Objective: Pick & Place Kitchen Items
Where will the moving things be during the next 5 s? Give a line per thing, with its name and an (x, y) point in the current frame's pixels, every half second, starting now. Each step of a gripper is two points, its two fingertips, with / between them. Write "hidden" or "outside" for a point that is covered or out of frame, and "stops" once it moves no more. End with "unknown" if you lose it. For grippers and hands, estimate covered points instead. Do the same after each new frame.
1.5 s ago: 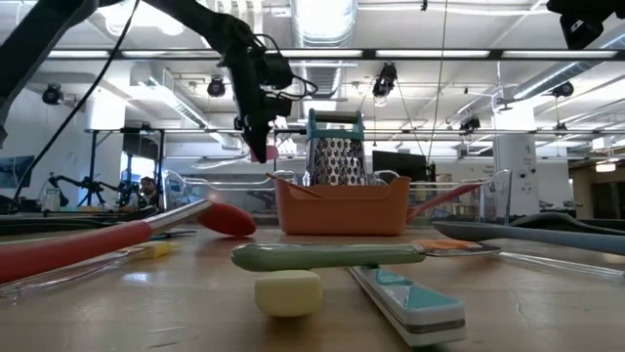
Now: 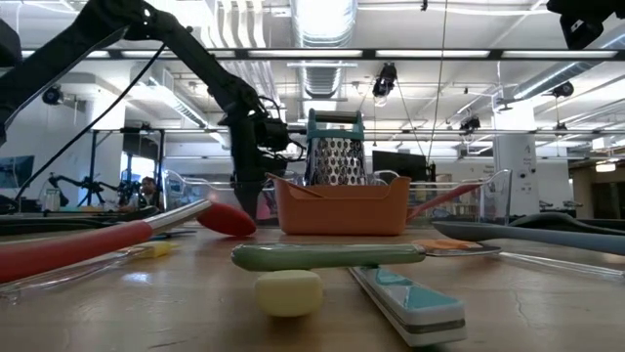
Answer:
small pink utensil: (261, 207) (259, 214) (258, 221) stops
metal table knife: (156, 234) (156, 234) (156, 234) (156, 234) (156, 234) (156, 234) (156, 234) (156, 234) (156, 233) (164, 216) (203, 136)
robot's left gripper: (251, 216)/(251, 216) (249, 194)/(250, 194) (246, 144)/(248, 142) (214, 74)/(214, 69) (170, 70)/(158, 62) (121, 145)/(106, 138) (129, 184)/(113, 181) (134, 203)/(119, 202) (137, 226)/(124, 226) (137, 225)/(132, 225) (151, 155)/(148, 153)

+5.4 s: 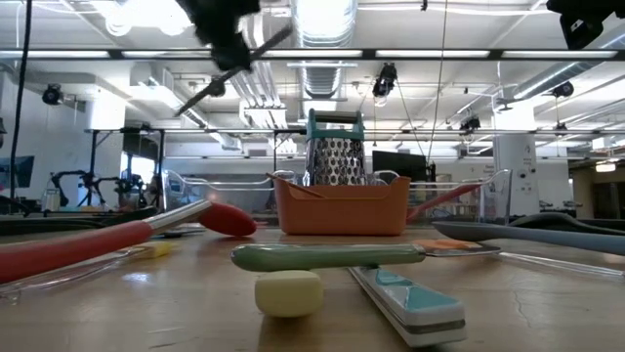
metal table knife: (234, 71) (291, 20) hidden hidden hidden hidden hidden hidden (369, 35) (350, 98) (342, 162)
robot's left gripper: (252, 61)/(251, 58) outside outside outside outside outside outside outside outside outside outside
robot's right gripper: (549, 6)/(548, 7) outside outside outside outside outside outside outside outside (332, 81)/(331, 82) (331, 166)/(330, 166)

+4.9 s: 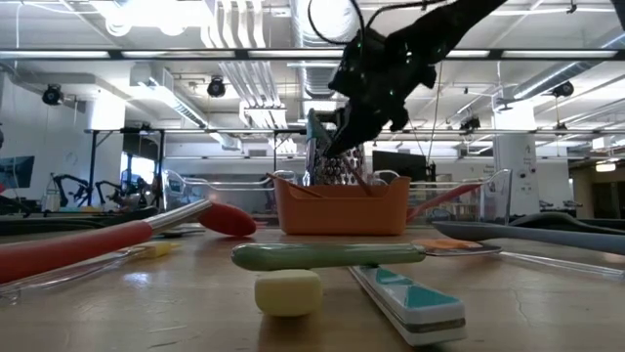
metal table knife: (343, 159) (340, 173) (338, 182) hidden hidden hidden hidden hidden hidden hidden hidden
orange plastic bin: (342, 208) (350, 208) (355, 208) (355, 208) (355, 208) (355, 208) (355, 208) (350, 208) (334, 208) stops
robot's right gripper: (329, 155)/(328, 155) (328, 179)/(327, 179) (329, 186)/(328, 186) (331, 189)/(328, 188) (322, 126)/(320, 130) (396, 127)/(398, 129) (437, 185)/(437, 185) (416, 193)/(416, 193) (398, 189)/(398, 189) (449, 125)/(449, 125) (589, 124)/(589, 124)

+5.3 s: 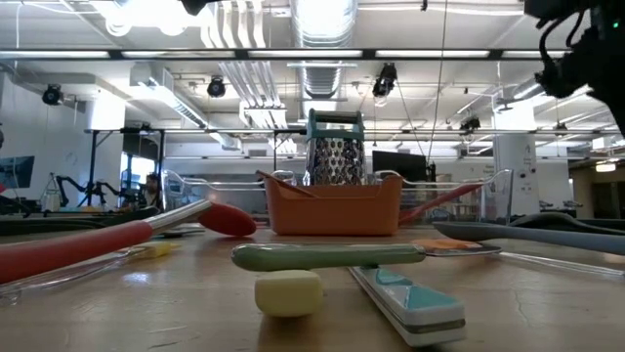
black serving spoon: (586, 225) (586, 225) (586, 225) (581, 217) (569, 198) (529, 115) (485, 36) (463, 13) (452, 37) (462, 85) (463, 132)
robot's left gripper: outside (253, 1)/outside (254, 3)/outside (253, 3)/outside (254, 3)/outside (254, 3)/outside (253, 3)/outside (253, 3)/outside (252, 5)/outside stops
robot's right gripper: outside (588, 172)/(603, 171) (570, 215)/(587, 211) (576, 244)/(592, 242) (576, 233)/(579, 233) (480, 103)/(483, 105) outside outside (432, 36)/(431, 34) (447, 90)/(444, 89) (451, 137)/(448, 137)

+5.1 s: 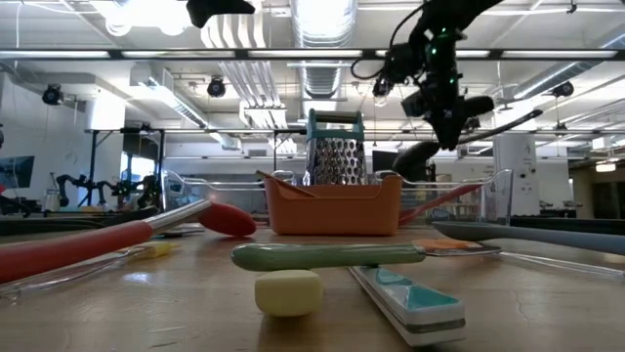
black serving spoon: (463, 141) (460, 161) (459, 174) (457, 182) (455, 189) stops
robot's left gripper: (251, 8)/outside (251, 9)/outside (249, 13)/outside (249, 14)/outside (249, 14)/outside (249, 14)/outside (228, 31)/(231, 11) (185, 60)/(195, 41) (153, 74)/(169, 58) (129, 134)/(141, 129) (142, 167)/(140, 163)
robot's right gripper: (449, 145)/(447, 145) (442, 170)/(439, 169) (441, 178)/(438, 177) (442, 185)/(438, 184) (451, 176)/(442, 174) (459, 138)/(457, 136) (469, 52)/(472, 55) (478, 28)/(480, 30) (473, 36)/(474, 36) stops

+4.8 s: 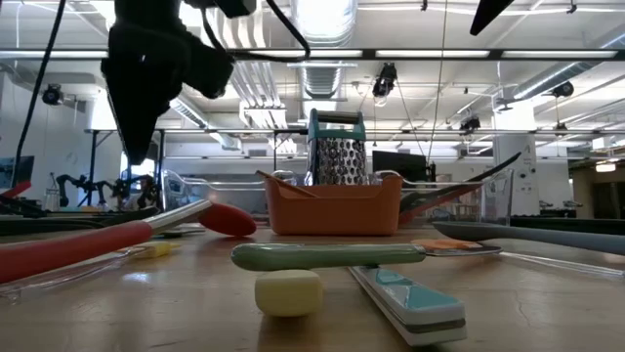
blue spatula with clear handle: (78, 238) (78, 238) (78, 238) (78, 238) (72, 235) (70, 237) (67, 230) (65, 200) (132, 147) (201, 144) (233, 171)
robot's left gripper: (136, 158)/(138, 155) (117, 184)/(111, 177) (146, 185)/(125, 172) (149, 211)/(130, 207) (140, 237)/(130, 239) (129, 245)/(127, 248) (142, 239)/(142, 239) (153, 199)/(153, 199) (191, 140)/(191, 140) (250, 118)/(251, 118) (261, 164)/(261, 165)

